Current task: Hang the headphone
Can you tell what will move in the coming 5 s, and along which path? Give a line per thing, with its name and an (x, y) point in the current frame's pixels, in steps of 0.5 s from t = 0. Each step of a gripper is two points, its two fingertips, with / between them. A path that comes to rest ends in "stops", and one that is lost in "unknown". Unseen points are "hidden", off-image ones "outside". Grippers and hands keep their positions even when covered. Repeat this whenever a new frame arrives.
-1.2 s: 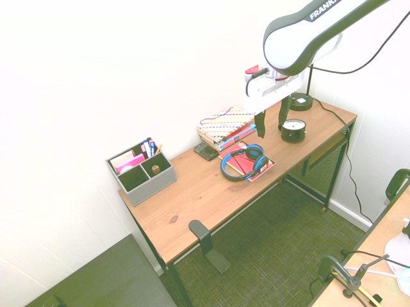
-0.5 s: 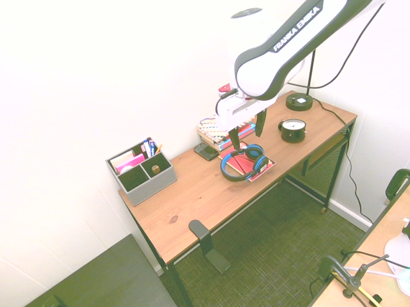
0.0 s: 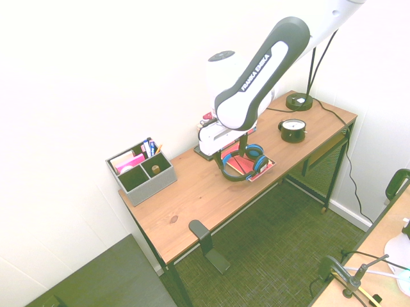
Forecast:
black and blue headphones: (245, 162) (245, 162) (246, 163) (246, 164) (246, 164) (255, 160) (265, 155) (265, 188) (259, 236) (252, 259) (243, 260)
robot gripper: (222, 170)/(242, 157) (220, 182)/(239, 168) (222, 185)/(236, 174) (225, 183)/(233, 176) (227, 180)/(230, 178) (233, 176)/(236, 173) (239, 171)/(243, 168) (236, 207)/(240, 204) (232, 253)/(235, 251) (228, 273)/(231, 270) (221, 272)/(224, 270)

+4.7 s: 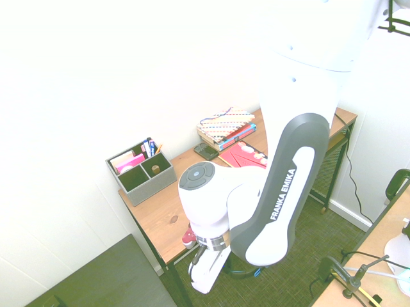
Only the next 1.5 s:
black and blue headphones: (248, 258) (239, 262) (229, 268) (218, 275)
robot gripper: (225, 272)/(229, 269) (217, 273)/(220, 270) (208, 267)/(217, 260) (199, 260)/(214, 248)

